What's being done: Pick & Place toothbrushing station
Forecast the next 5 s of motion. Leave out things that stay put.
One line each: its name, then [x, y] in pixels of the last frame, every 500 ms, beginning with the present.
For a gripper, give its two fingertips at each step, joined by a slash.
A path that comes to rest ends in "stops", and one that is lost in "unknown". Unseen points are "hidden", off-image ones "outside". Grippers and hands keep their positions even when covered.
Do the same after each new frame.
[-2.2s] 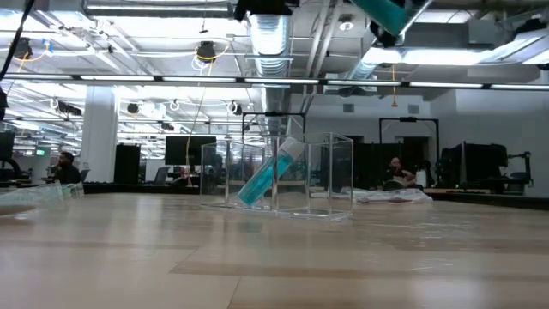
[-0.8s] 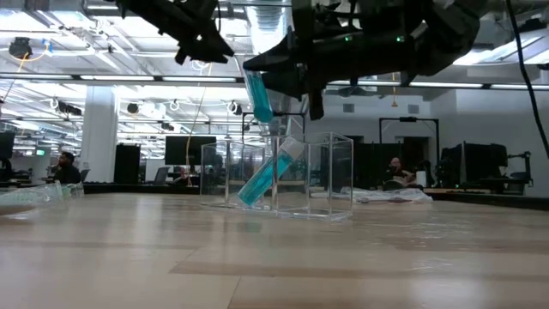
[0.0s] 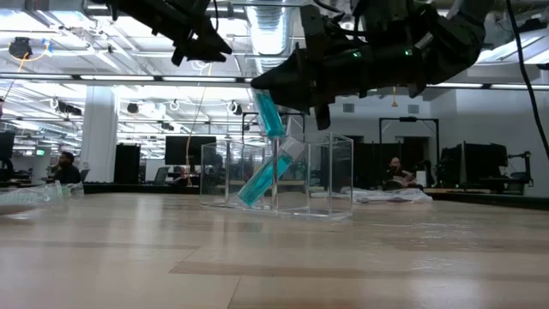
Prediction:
blue mouthwash bottle: [268, 108] [247, 136] [250, 142] [249, 140] [255, 173] stops
robot's left gripper: [227, 59]/[232, 52] [231, 53]/[236, 46] [231, 53]/[236, 46] [231, 54]/[236, 47] [234, 51]/[237, 43] [258, 68]/[264, 58] [267, 79]/[275, 70] [204, 125]/[212, 122] [152, 143]/[162, 139] [83, 166]/[101, 163] [72, 169]/[92, 169]
robot's right gripper: [254, 88]/[257, 96] [235, 109]/[238, 117] [235, 115]/[238, 123] [232, 87]/[239, 109] [244, 34]/[249, 64] [338, 19]/[342, 34] [378, 109]/[380, 116] [339, 55]/[342, 69] [333, 27]/[337, 41] [333, 16]/[334, 32] [334, 7]/[333, 24]

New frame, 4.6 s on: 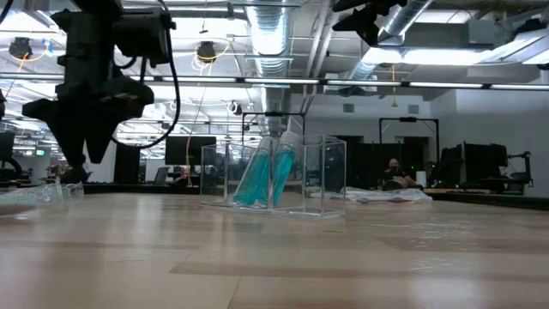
clear acrylic organizer: [273, 177] [273, 177] [273, 177] [273, 177] [273, 177] [273, 177] [273, 177] [272, 177] [267, 176] [262, 176] [259, 176]
blue mouthwash bottle: [255, 173] [255, 173] [255, 173] [255, 173] [255, 173] [255, 173] [255, 173] [254, 173] [250, 173] [246, 172] [244, 172]
wrapped green toothbrush: [39, 194] [39, 194] [39, 194] [66, 183] [159, 115] [221, 88] [232, 106] [234, 121] [230, 127] [226, 132] [223, 136]
wrapped green toothbrush: [17, 197] [17, 197] [17, 197] [17, 197] [30, 201] [39, 203] stops
wrapped green toothbrush: [7, 203] [7, 203] [7, 203] [14, 205] [36, 207] [48, 207] stops
robot's left gripper: [77, 166]/[96, 163] [62, 176]/[81, 176] [60, 197]/[81, 195] [91, 194]/[93, 194] [188, 104]/[188, 103] [221, 38]/[222, 37] [248, 60]/[248, 59] [249, 69]/[250, 68] [248, 72]/[249, 71] [237, 96]/[238, 92] [244, 76]/[246, 61]
robot's right gripper: [333, 13]/[333, 30] [334, 6]/[333, 24] [333, 5]/[332, 23] [329, 2]/[328, 19] [328, 1]/[327, 17] [327, 0]/[327, 17] [327, 2]/[327, 18] [327, 1]/[327, 17] [327, 1]/[327, 17] outside/[326, 13] outside/[325, 12]

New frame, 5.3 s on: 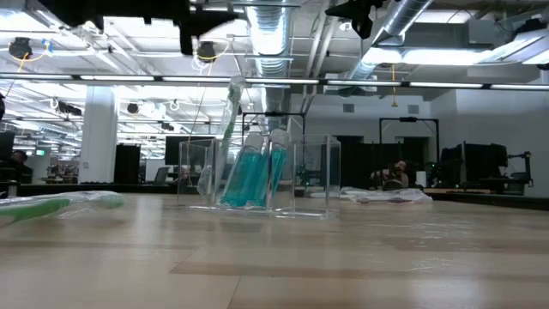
wrapped green toothbrush: [39, 203] [40, 203] [38, 203] [32, 202] [26, 201] [26, 201] [26, 201] [26, 203] [53, 170] [172, 83] [203, 68]
wrapped green toothbrush: [48, 207] [59, 209] [61, 211] [57, 211] stops
robot's left gripper: [238, 15]/outside [172, 57]/[178, 41] [105, 112]/[118, 97] [78, 153]/[94, 139] [64, 179]/[81, 170] [48, 196]/[64, 188] [58, 195]/[73, 187] [54, 222]/[66, 217] [135, 158]/[135, 158] [189, 30]/[189, 30] [214, 7]/[214, 7]

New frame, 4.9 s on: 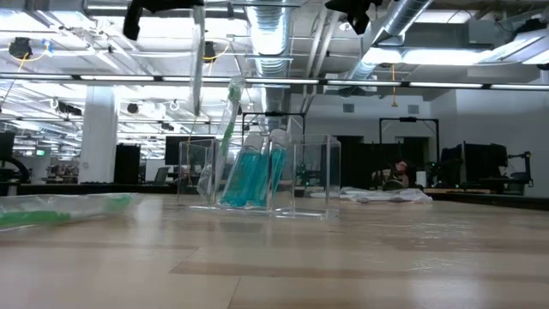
wrapped green toothbrush: [197, 60] [227, 101] [226, 116] [226, 130] [230, 143] stops
wrapped green toothbrush: [53, 212] [53, 212] [53, 212] [53, 212] [53, 212] [53, 212] [53, 212] [54, 212] [55, 211] [57, 211] [63, 195]
robot's left gripper: [204, 5]/[204, 5] [237, 33]/[237, 33] [249, 58]/[249, 58] [252, 66]/[254, 61] [245, 48]/[253, 26] [200, 54]/[207, 38] [128, 114]/[140, 101] [124, 162]/[140, 151] [112, 169]/[131, 157] [122, 201]/[144, 189] [126, 203]/[129, 202]

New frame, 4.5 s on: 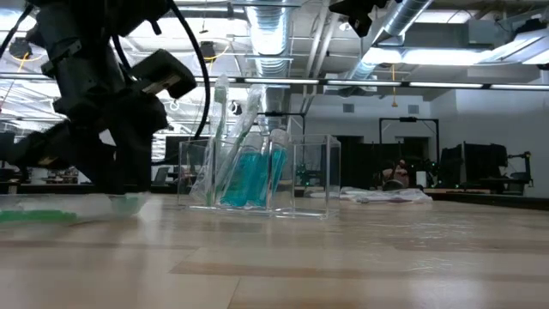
wrapped green toothbrush: [215, 139] [215, 139] [215, 139] [215, 139] [215, 139] [214, 139] [202, 137] [194, 136] stops
wrapped green toothbrush: [230, 143] [230, 143] [230, 143] [230, 143] [230, 143] [230, 143] [220, 142] [213, 142] stops
wrapped green toothbrush: [57, 211] [63, 195] [70, 180] [141, 110] [199, 80] [215, 119] [217, 138] stops
robot's left gripper: [122, 201]/[144, 189] [126, 203]/[129, 202] [138, 183]/[138, 183] [181, 70]/[181, 70] [193, 28]/[193, 28] [220, 64]/[220, 64] [229, 92]/[232, 88] [224, 83]/[238, 59] [214, 28]/[223, 3] [114, 79]/[114, 56] outside

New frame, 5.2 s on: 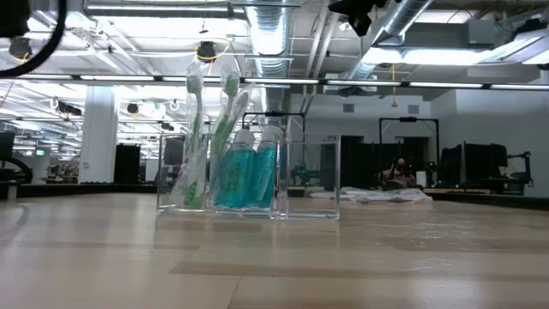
wrapped green toothbrush: hidden hidden hidden hidden hidden hidden hidden [9, 50] [122, 55] [215, 62] [219, 83]
robot's left gripper: outside outside outside outside outside outside outside [21, 45]/[21, 45] [224, 19]/[224, 19] outside [264, 17]/[264, 17]
robot's right gripper: outside/[329, 8] outside outside/[326, 1] outside/[326, 0] outside/[326, 0] outside/[326, 1] outside outside stops

